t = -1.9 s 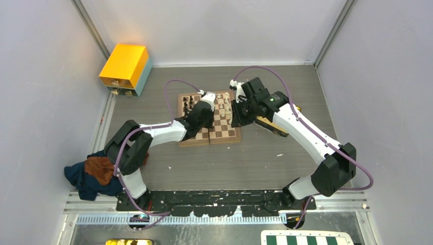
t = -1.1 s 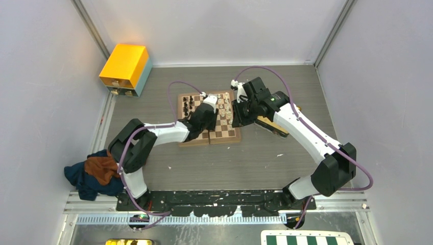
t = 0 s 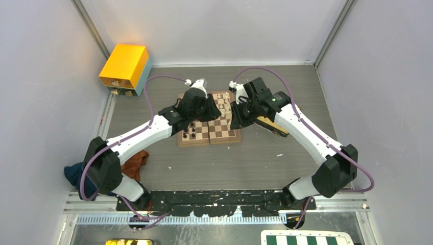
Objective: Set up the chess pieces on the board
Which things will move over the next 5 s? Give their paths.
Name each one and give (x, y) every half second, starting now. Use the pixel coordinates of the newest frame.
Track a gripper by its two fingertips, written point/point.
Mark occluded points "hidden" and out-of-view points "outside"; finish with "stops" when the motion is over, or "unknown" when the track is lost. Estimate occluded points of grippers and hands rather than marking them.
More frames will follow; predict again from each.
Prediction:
white chess piece: hidden hidden hidden hidden hidden hidden (225, 118) (224, 112) (224, 102) (223, 98) (220, 99)
left gripper: (219, 111)/(218, 118) (224, 112)/(220, 120) (229, 113)/(222, 122) (229, 114)/(224, 122) (227, 117)/(225, 121) (227, 117)/(226, 120) (226, 117)/(224, 120) (224, 109)/(223, 113) (223, 100)/(222, 104) (221, 96)/(221, 101) (219, 96)/(219, 101)
right gripper: (231, 127)/(232, 129) (229, 126)/(230, 129) (228, 125)/(229, 128) (227, 125)/(228, 127) (225, 123)/(227, 126) (225, 123)/(227, 125) (224, 121)/(226, 125) (223, 115)/(225, 119) (222, 107)/(224, 111) (221, 103)/(223, 106) (220, 101)/(222, 104)

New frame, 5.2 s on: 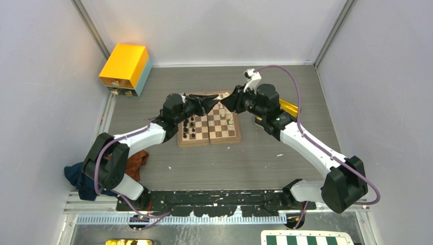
left gripper: (219, 95)/(219, 101) (219, 95)/(219, 101) (219, 95)/(219, 101) (219, 95)/(219, 101) (220, 94)/(220, 101) (220, 94)/(221, 102) (216, 94)/(218, 104) (203, 99)/(200, 107) (199, 107)/(194, 115) (197, 110)/(190, 118) (196, 111)/(188, 120)
right gripper: (220, 100)/(221, 103) (220, 100)/(221, 102) (219, 99)/(221, 102) (219, 99)/(221, 102) (220, 99)/(221, 102) (220, 98)/(222, 101) (222, 97)/(224, 100) (232, 105)/(234, 108) (233, 126)/(236, 127) (233, 132)/(236, 133) (231, 134)/(235, 134)

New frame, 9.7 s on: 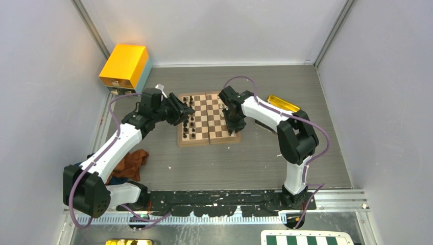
left gripper: (195, 111)/(187, 120) (194, 110)/(186, 120) (194, 111)/(185, 120) (195, 114)/(187, 123) (196, 114)/(187, 123) (196, 118)/(187, 126) (195, 117)/(187, 125) (196, 116)/(188, 125) (201, 114)/(193, 123) (207, 112)/(201, 120) (212, 109)/(208, 117)
right gripper: (229, 133)/(237, 132) (231, 123)/(237, 122) (258, 108)/(265, 110) (265, 108)/(271, 110) (265, 106)/(272, 108) (265, 103)/(271, 105) (263, 101)/(269, 103) (264, 100)/(268, 102) (253, 105)/(256, 107) (237, 112)/(240, 113) (222, 118)/(224, 120)

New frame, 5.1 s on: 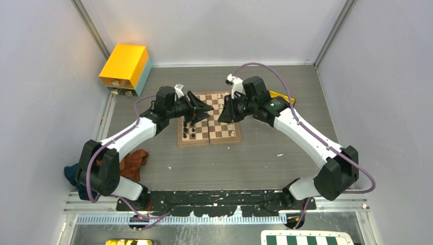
white pawn: hidden hidden (214, 118) hidden hidden hidden hidden hidden (214, 126) (218, 134) hidden
left gripper: (214, 108)/(210, 116) (217, 110)/(212, 118) (219, 111)/(214, 118) (218, 112)/(214, 118) (216, 114)/(214, 117) (216, 114)/(214, 117) (216, 114)/(214, 117) (216, 114)/(214, 116) (215, 122)/(213, 125) (219, 131)/(216, 134) (221, 131)/(219, 134)
right gripper: (218, 120)/(220, 122) (216, 119)/(218, 122) (215, 119)/(217, 122) (215, 118)/(217, 121) (214, 117)/(216, 120) (214, 117)/(216, 120) (214, 116)/(217, 120) (213, 116)/(218, 120) (223, 114)/(230, 121) (238, 112)/(242, 120) (243, 110)/(246, 119)

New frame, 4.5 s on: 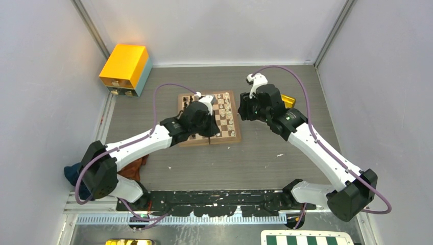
white pawn: (218, 135) hidden hidden hidden hidden hidden hidden hidden hidden (224, 128) (224, 128)
left gripper: (219, 132)/(216, 135) (222, 131)/(219, 133) (224, 130)/(221, 132) (226, 129)/(223, 131) (226, 128)/(223, 130) (226, 128)/(223, 130) (226, 128)/(223, 130) (227, 127)/(222, 130) (218, 128)/(213, 130) (207, 128)/(202, 131) (199, 131)/(194, 133)
right gripper: (239, 112)/(243, 120) (244, 110)/(247, 119) (248, 109)/(251, 118) (252, 108)/(254, 117) (252, 108)/(254, 117) (252, 108)/(254, 118) (252, 108)/(254, 118) (251, 108)/(253, 118) (245, 108)/(247, 117) (236, 108)/(239, 116) (224, 111)/(228, 118)

